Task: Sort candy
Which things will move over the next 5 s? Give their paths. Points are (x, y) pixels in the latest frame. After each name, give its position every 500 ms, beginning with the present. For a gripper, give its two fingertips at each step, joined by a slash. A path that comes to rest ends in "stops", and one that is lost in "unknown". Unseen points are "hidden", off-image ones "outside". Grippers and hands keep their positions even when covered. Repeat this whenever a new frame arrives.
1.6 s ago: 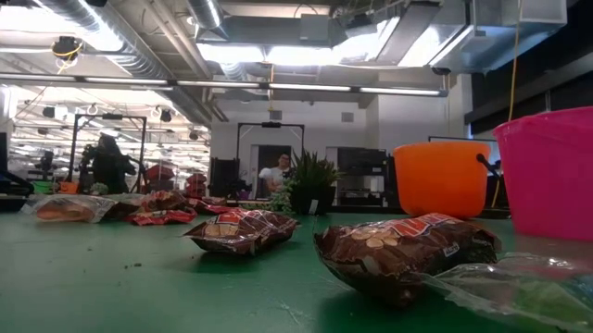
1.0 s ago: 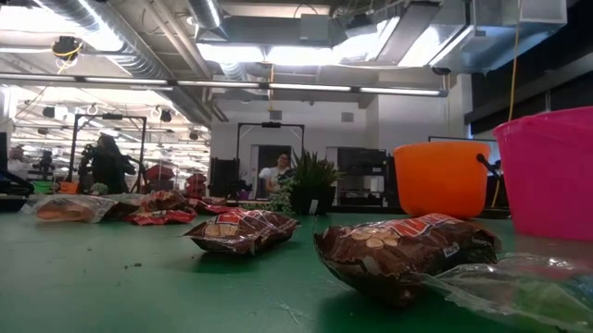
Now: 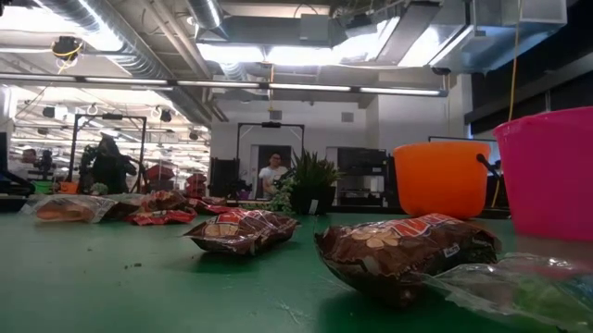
brown candy bag: (406, 256) (406, 256) (406, 256) (406, 256) (406, 256) (406, 256) (406, 256) (406, 256) (400, 253) (373, 238) (362, 233)
robot's right gripper: outside outside outside outside (582, 50)/(471, 95) (515, 164)/(438, 169) (433, 194)/(389, 192) (423, 211)/(385, 204) (411, 236)/(378, 226) (363, 236)/(349, 224) (349, 158)/(334, 158)

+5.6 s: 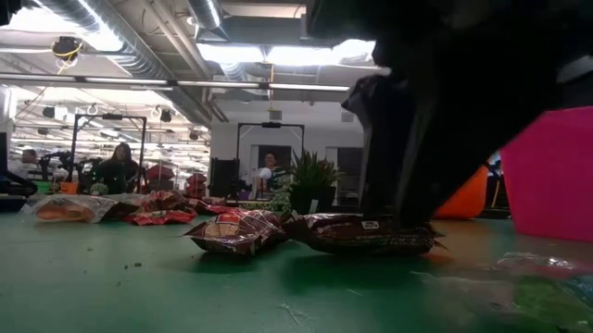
brown candy bag: (362, 233) (350, 225) (323, 199) (290, 136) (255, 64) (227, 6) hidden hidden hidden hidden hidden
brown candy bag: (239, 231) (235, 231) (226, 230) stops
robot's right gripper: (395, 230)/(364, 218) (388, 274)/(356, 243) (351, 241)/(348, 238) (296, 92)/(295, 96) (237, 21)/(239, 28) outside/(214, 8) outside outside outside outside outside

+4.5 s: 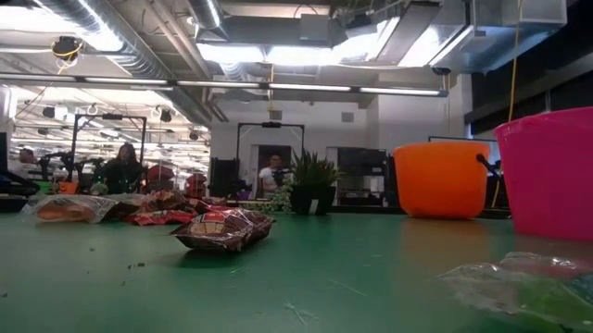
brown candy bag: (224, 229) (224, 229) (224, 229) (223, 230) (222, 230) (220, 229) (215, 204) (200, 141) (187, 219) (187, 219) (195, 217)
robot's right gripper: outside outside outside (223, 137)/(231, 149) (238, 201)/(246, 198) (242, 230)/(251, 225) (253, 229)/(253, 228) (239, 90)/(239, 90) (241, 86)/(241, 87) (191, 175)/(213, 176) (204, 231)/(229, 227)

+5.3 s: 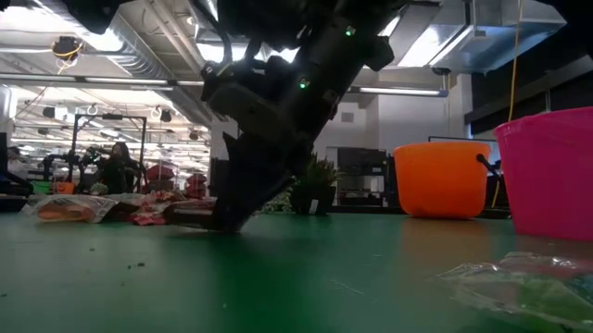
brown candy bag: (200, 215) (211, 117) (214, 36) (209, 33) (199, 24) (199, 17) (199, 11) (197, 1) hidden hidden hidden
robot's left gripper: outside outside outside (203, 7)/outside (213, 36)/(194, 4) (221, 25)/outside (216, 23)/(206, 3) outside outside outside outside
robot's right gripper: (217, 225)/(225, 224) (223, 131)/(230, 138) (229, 48)/(234, 60) (221, 39)/(227, 52) (209, 23)/(215, 37) (209, 22)/(216, 37) (210, 23)/(216, 37) outside/(217, 3) outside/(249, 12) outside/(254, 20) outside/(254, 23)

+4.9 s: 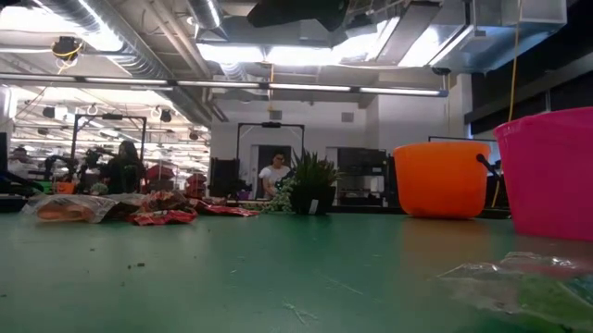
green candy in clear wrapper: (530, 291) (530, 291) (530, 291) (530, 291) (516, 286) (480, 271) (459, 207) (519, 70) (562, 86) hidden hidden
robot's right gripper: outside/(254, 23) outside/(255, 25) outside/(307, 19) (551, 140)/(445, 171) outside/(452, 218) outside/(469, 308) (437, 163)/(431, 165) (531, 12)/(529, 13) (565, 87)/(564, 87) (566, 112)/(562, 117) (421, 30)/(424, 55)

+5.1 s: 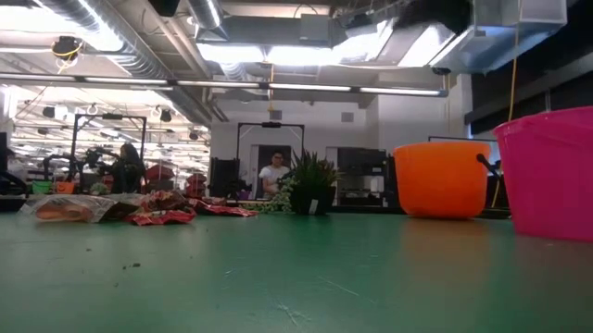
dark brown candy packet: (113, 211) (113, 211) (113, 211) (113, 211) (113, 211) (113, 211) (113, 211) (113, 211) (113, 211) (115, 195) (120, 156)
robot's left gripper: outside outside outside outside outside outside (179, 73)/(176, 43) (141, 144)/(142, 132) (114, 190)/(109, 186) (85, 213)/(74, 216) (106, 194)/(101, 194)
robot's right gripper: (389, 5)/(393, 32) (301, 74)/(314, 87) (240, 103)/(257, 119) (233, 103)/(250, 121) (224, 85)/(240, 108) (218, 69)/(232, 95) outside/(241, 16) outside outside outside outside

